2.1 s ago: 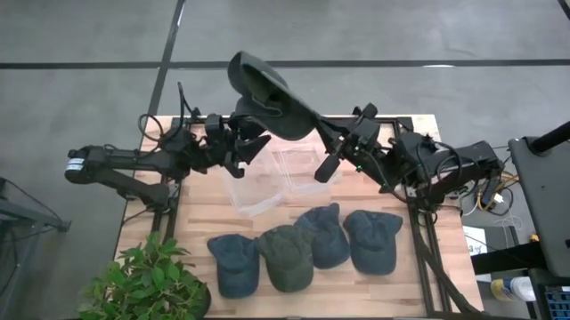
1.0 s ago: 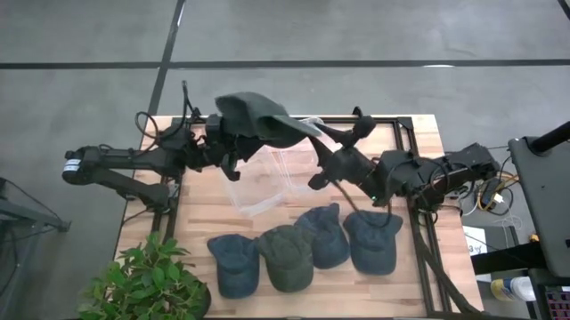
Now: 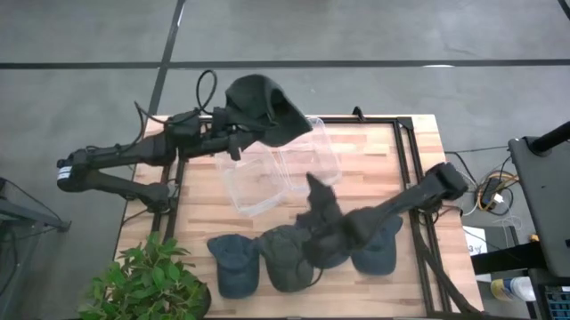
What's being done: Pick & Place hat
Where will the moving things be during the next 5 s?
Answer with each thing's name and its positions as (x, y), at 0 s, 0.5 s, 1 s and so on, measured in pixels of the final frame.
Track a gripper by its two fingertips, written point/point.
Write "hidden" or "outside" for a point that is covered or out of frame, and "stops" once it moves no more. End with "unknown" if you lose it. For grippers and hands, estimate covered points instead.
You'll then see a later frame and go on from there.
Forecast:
green baseball cap: (265, 110) (273, 134) (279, 146) (283, 153) (289, 142) (296, 127) (307, 129) (312, 143) (310, 152) (307, 160) (304, 165)
robot's left gripper: (264, 133)/(264, 133) (265, 154)/(265, 154) (267, 168)/(267, 168) (266, 176)/(266, 176) (266, 169)/(266, 171) (257, 162)/(258, 168) (249, 158)/(248, 164) stops
robot's right gripper: (308, 176)/(306, 173) (301, 189)/(298, 187) (302, 184)/(298, 183) (301, 180)/(299, 179) (299, 176)/(299, 176) (309, 153)/(309, 153) (317, 153)/(317, 153) (324, 165)/(324, 165) (319, 169)/(319, 169) (316, 175)/(315, 170) (313, 175)/(312, 166)

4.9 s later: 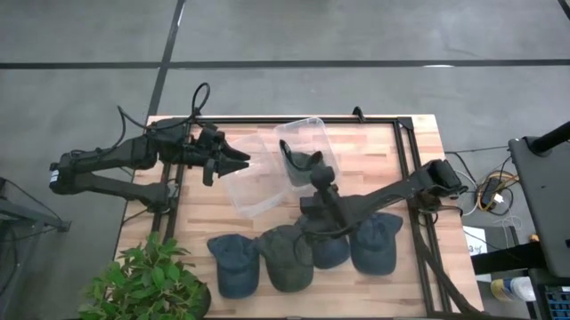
green baseball cap: (287, 257) (287, 257) (287, 257) (287, 257) (287, 257) (287, 257) (286, 256) (282, 246) (281, 239) (285, 245) (293, 273)
robot's left gripper: (249, 157)/(248, 164) (252, 159)/(253, 165) (254, 160)/(254, 166) (255, 159)/(255, 165) (256, 161)/(256, 167) (257, 164)/(258, 170) (257, 164)/(258, 170) (257, 165)/(258, 170) (258, 164)/(259, 169) (258, 162)/(259, 168) (260, 159)/(260, 166)
robot's right gripper: (314, 173)/(312, 165) (309, 204)/(311, 190) (309, 252)/(308, 237) (305, 287)/(302, 273) (300, 303)/(297, 291) (299, 295)/(296, 284) (300, 290)/(297, 281) (291, 281)/(291, 277) (293, 270)/(293, 270) (300, 260)/(300, 260) (305, 237)/(305, 237)

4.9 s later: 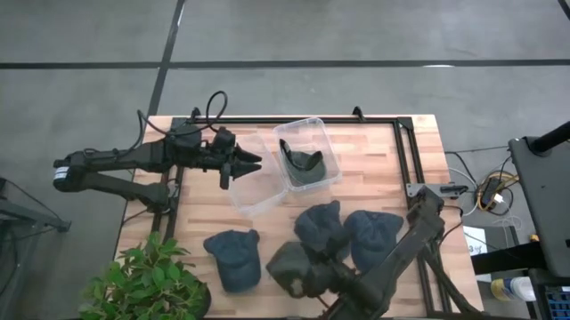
green baseball cap: (293, 269) (294, 287) (294, 287) (294, 287) (294, 287) (293, 286) (289, 284) (286, 281) (282, 270) (276, 246) (292, 183)
robot's left gripper: (260, 159)/(260, 166) (260, 160)/(261, 167) (260, 161)/(261, 167) (260, 161)/(261, 167) (260, 161)/(261, 167) (260, 159)/(261, 165) (260, 159)/(261, 165) (260, 159)/(261, 165) (262, 160)/(263, 166) (264, 157)/(264, 163) (234, 141)/(228, 152)
robot's right gripper: (303, 241)/(303, 241) (308, 241)/(308, 241) (307, 294)/(307, 292) outside/(309, 311) outside outside outside/(303, 312) (300, 308)/(301, 299) (309, 282)/(309, 282) (306, 260)/(306, 259) (331, 205)/(332, 204)

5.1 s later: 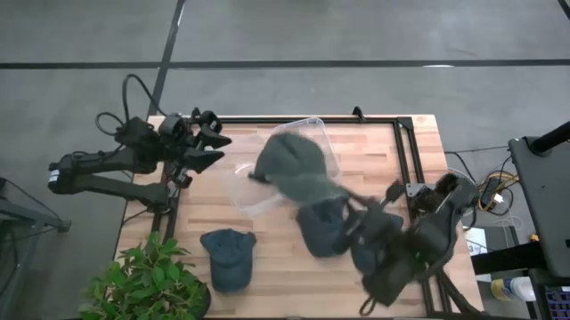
green baseball cap: (297, 169) (334, 105) (275, 114) (235, 120) (225, 123) (221, 132) (219, 138) (217, 143) (229, 143) (252, 141) (265, 132)
robot's left gripper: (231, 141)/(225, 152) (261, 161)/(256, 171) (290, 174)/(284, 185) (278, 162)/(271, 174) (272, 154)/(265, 165) (272, 152)/(267, 161) (265, 146)/(260, 156) (269, 162)/(268, 162) (280, 167)/(279, 167) (282, 164)/(282, 165) (277, 137)/(277, 137)
robot's right gripper: (338, 188)/(338, 187) (374, 123)/(374, 123) (328, 137)/(328, 137) (287, 139)/(287, 138) (273, 141)/(273, 141) (270, 152)/(270, 152) (266, 157)/(266, 157) (267, 156)/(268, 156) (275, 160)/(277, 158) (295, 166)/(306, 151) (303, 180)/(311, 167)

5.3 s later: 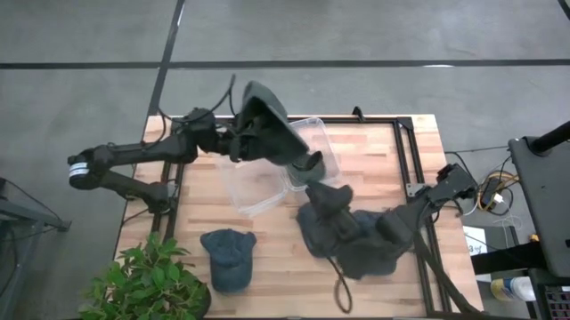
green baseball cap: (270, 125) (282, 144) (291, 159) (295, 166) (296, 167) (296, 153) (299, 135) (305, 136) (311, 146) (311, 152) (307, 156)
robot's left gripper: (279, 151)/(279, 151) (279, 170)/(279, 170) (282, 185)/(282, 185) (283, 193)/(283, 193) (284, 190)/(284, 191) (281, 182)/(281, 185) (272, 187)/(271, 191) (258, 176)/(253, 180) (257, 174)/(251, 179) (263, 176)/(259, 181) (264, 177)/(260, 182)
robot's right gripper: (306, 189)/(307, 181) (310, 191)/(306, 188) (312, 191)/(308, 188) (311, 190)/(309, 188) (310, 184)/(310, 184) (310, 166)/(310, 166) (319, 152)/(319, 152) (323, 146)/(323, 146) (328, 160)/(328, 159) (327, 165)/(327, 162) (324, 160)/(326, 153)

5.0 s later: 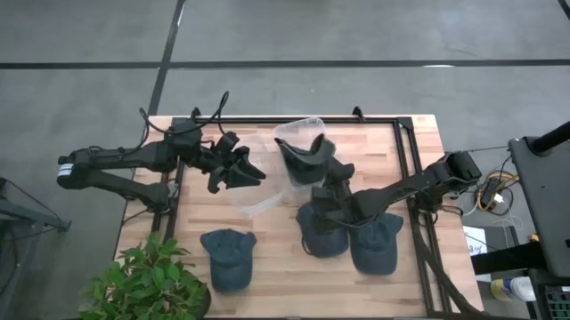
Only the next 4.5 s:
blue baseball cap: (372, 241) (372, 241) (372, 241) (372, 241) (372, 241) (373, 241) (376, 241) (379, 235) stops
robot's left gripper: (264, 177)/(260, 182) (265, 177)/(261, 183) (268, 179)/(265, 186) (272, 180)/(268, 190) (281, 183)/(278, 192) stops
robot's right gripper: (324, 159)/(326, 154) (321, 162)/(326, 155) (315, 184)/(323, 175) (321, 236)/(327, 223) (327, 259)/(333, 251) (328, 276)/(337, 271) (324, 267)/(332, 263) (317, 254)/(325, 250) (320, 246)/(321, 245) (314, 255)/(315, 255)

